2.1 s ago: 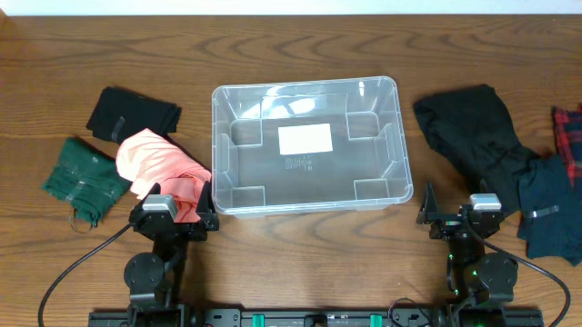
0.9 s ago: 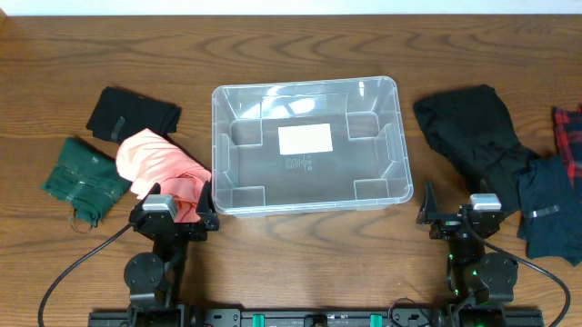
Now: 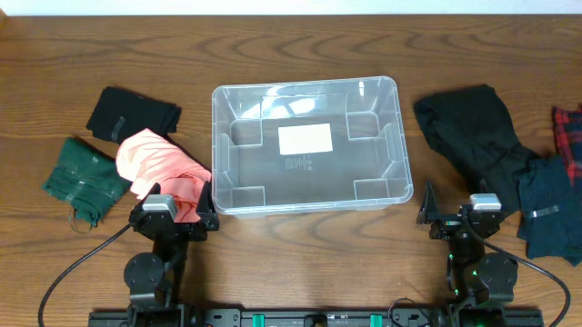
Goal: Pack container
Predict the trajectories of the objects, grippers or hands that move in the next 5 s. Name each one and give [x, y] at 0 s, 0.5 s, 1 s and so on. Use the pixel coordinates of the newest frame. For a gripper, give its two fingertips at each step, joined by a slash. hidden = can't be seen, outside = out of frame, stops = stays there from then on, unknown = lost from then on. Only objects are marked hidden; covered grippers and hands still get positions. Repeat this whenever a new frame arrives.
large black garment: [476, 144] [476, 144] [476, 144] [476, 144] [474, 142] [468, 136] [366, 124] [313, 136] [312, 155] stops
left gripper: [156, 183]/[207, 182] [160, 184]/[208, 181] [141, 163]/[190, 161] [145, 165]/[188, 158] stops
right gripper: [428, 182]/[482, 181] [431, 179]/[484, 178] [447, 146]/[494, 147] [434, 136]/[473, 129] [438, 146]/[463, 138] [446, 127]/[457, 124] [341, 138]/[351, 133] [298, 148]/[313, 135] [383, 142]/[412, 128] [494, 151]/[531, 153] [499, 183]/[529, 187]

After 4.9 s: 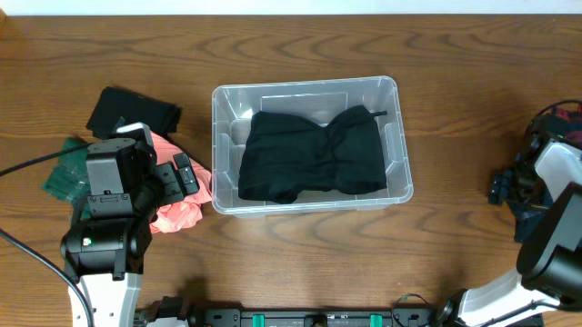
folded navy garment: [543, 205] [542, 200] [496, 95] [300, 100] [275, 138] stops
red plaid shirt: [570, 163] [570, 163] hidden [570, 163] [570, 163] [570, 163] hidden [570, 163] [570, 163] [518, 59] [320, 116]
right gripper: [496, 182]/[529, 186] [515, 186]/[529, 188] [482, 98]/[493, 95] [315, 125]/[323, 116] [269, 154]/[284, 142] [424, 90]/[498, 80] [512, 111]/[556, 112] [539, 143]/[570, 147] [554, 154]/[570, 156] [498, 82]/[511, 80] [327, 141]/[338, 132]

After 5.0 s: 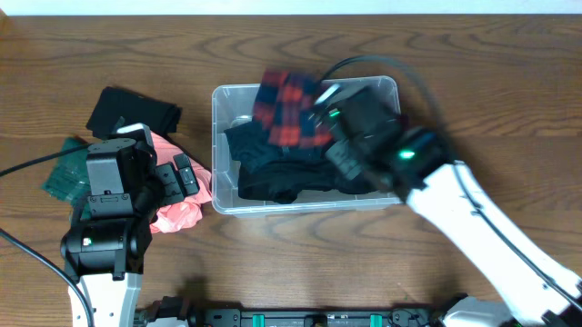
red plaid shirt: [320, 116] [307, 152] [310, 156] [313, 160] stops
pink garment: [166, 179] [166, 179] [166, 179] [166, 179] [166, 179] [166, 179] [172, 177] [186, 108] [331, 96] [359, 133] [358, 128]
left gripper: [144, 165]/[185, 157] [144, 165]/[185, 157] [144, 165]/[185, 157] [144, 165]/[185, 157] [140, 162]/[180, 159] [124, 146]/[155, 168] [151, 161]/[168, 173] [186, 109]/[186, 126] [333, 101]/[323, 114] [329, 125]/[335, 135] [167, 91]/[190, 108]
right gripper: [327, 141]/[338, 132] [305, 173]/[318, 160] [308, 163]/[328, 145] [311, 154]/[337, 129] [337, 130]/[371, 106] [427, 103]/[469, 98] [431, 103]/[472, 98] [449, 97]/[489, 96] [465, 94]/[502, 98] stops

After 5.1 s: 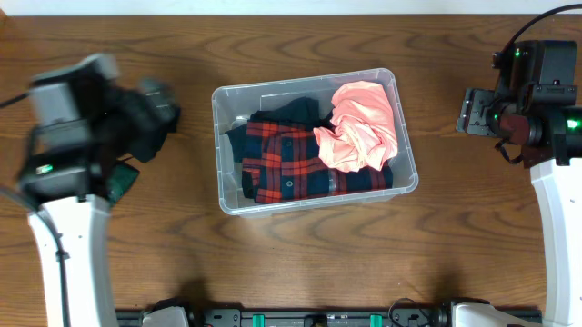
folded green garment: [89, 180] [91, 179] [97, 176] [100, 170] [133, 137] [253, 113] [315, 129] [314, 133] [312, 132] stops
small folded black garment: [134, 122] [134, 122] [134, 122] [134, 122] [134, 122] [134, 122] [134, 122] [134, 122] [135, 122] [136, 119] [139, 99]
left gripper: [145, 86]/[171, 104] [60, 148]/[77, 165] [78, 171]/[84, 183] [83, 173]/[85, 179] [118, 140]/[120, 148] [246, 118]/[247, 125] [307, 131]/[308, 138] [261, 128]/[265, 137] [179, 113]/[188, 127] [108, 99]/[122, 117] [115, 90]/[125, 105]

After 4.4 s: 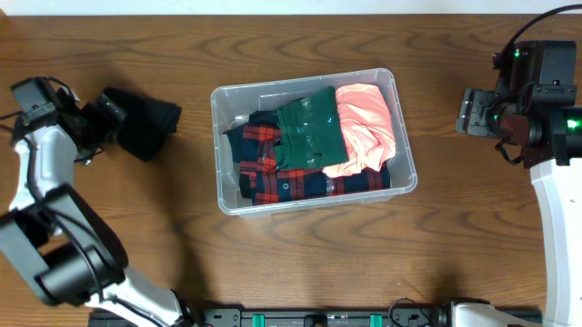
small folded black garment: [135, 122] [139, 101] [142, 81] [168, 86] [229, 130] [253, 147] [252, 147] [256, 156] [253, 151] stops
left gripper: [107, 100]/[122, 118] [114, 91]/[124, 107] [121, 82]/[127, 95] [152, 90]/[154, 100] [217, 123]/[219, 130] [245, 123]/[247, 135] [235, 91]/[235, 118] [277, 132]/[276, 150] [236, 104]/[260, 114] [194, 143]/[227, 147] [151, 182]/[193, 181]
right gripper: [465, 94]/[502, 98] [464, 95]/[502, 99] [464, 96]/[502, 100] [464, 97]/[502, 100] [464, 98]/[502, 101] [464, 98]/[502, 101] [464, 98]/[502, 101] [464, 98]/[502, 101] [459, 91]/[498, 94] [451, 134]/[493, 134] [444, 178]/[488, 175]

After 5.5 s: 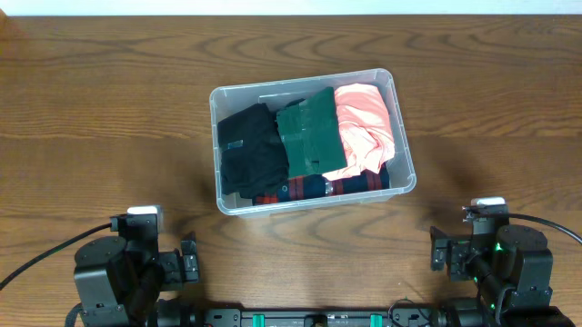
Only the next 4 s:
left gripper: [147, 238]/[190, 233] [147, 238]/[190, 233] [147, 238]/[190, 233] [149, 236]/[192, 232] [151, 234]/[194, 231] [152, 232]/[197, 229] [156, 193]/[207, 192] [156, 183]/[207, 182] [156, 183]/[207, 182]
right gripper: [434, 229]/[476, 227] [436, 228]/[481, 226] [428, 195]/[485, 190] [424, 186]/[483, 180] [422, 185]/[479, 179] stops

